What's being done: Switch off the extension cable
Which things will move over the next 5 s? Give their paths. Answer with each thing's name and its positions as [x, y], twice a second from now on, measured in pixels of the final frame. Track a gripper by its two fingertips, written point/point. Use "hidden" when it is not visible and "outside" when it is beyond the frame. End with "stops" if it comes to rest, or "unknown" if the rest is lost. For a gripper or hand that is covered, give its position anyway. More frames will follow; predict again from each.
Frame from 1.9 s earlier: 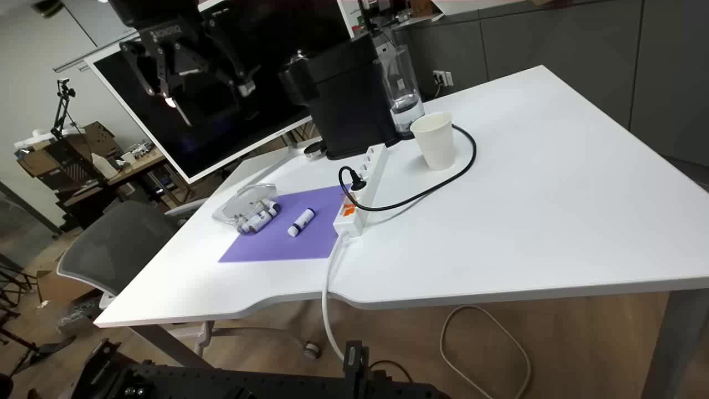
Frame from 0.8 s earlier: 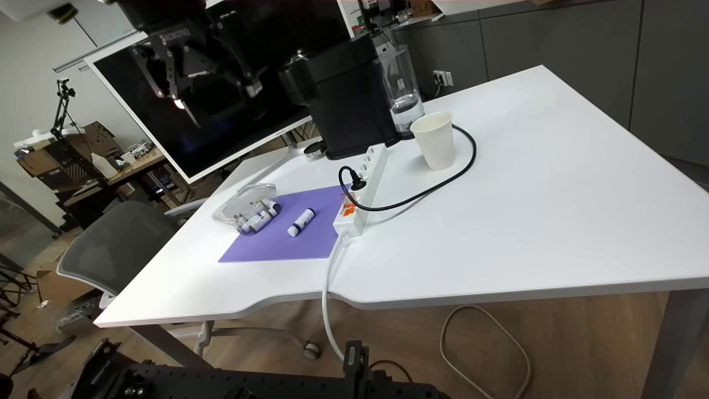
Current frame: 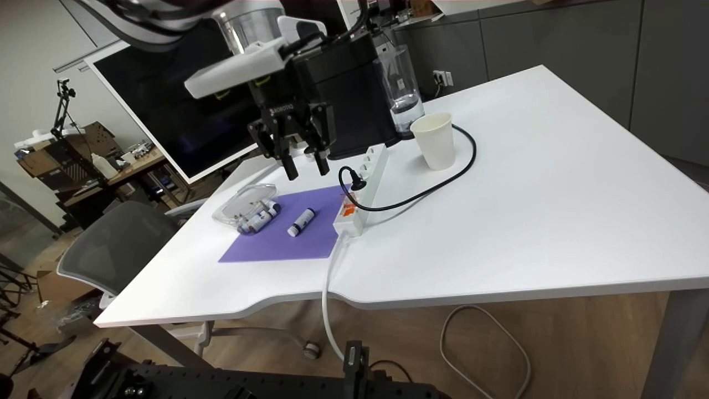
white power strip with orange switch: [361, 190] [361, 190] [361, 190] [361, 190] [361, 190] [362, 190] [363, 190] [366, 192] [379, 197] stops
gripper: [327, 173]/[297, 178] [335, 185]/[329, 186] [339, 190]/[339, 190] [339, 196]/[338, 197] [340, 206]/[340, 206] [346, 212]/[346, 212] [350, 211]/[350, 211] [354, 216]/[354, 216] [364, 224]/[364, 224] [363, 222]/[363, 222] [370, 220]/[370, 221]

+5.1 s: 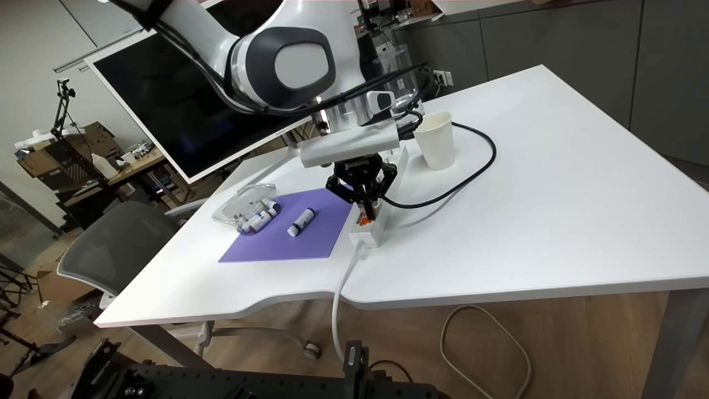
gripper: [374, 218]/[374, 218] [373, 213]/[373, 213] [361, 201]/[361, 201] [364, 205]/[364, 205] [361, 212]/[360, 212] [356, 211]/[356, 211] [358, 211]/[357, 211] [360, 210]/[360, 210] [365, 209]/[364, 209] [372, 211]/[372, 211] [376, 212]/[376, 212]

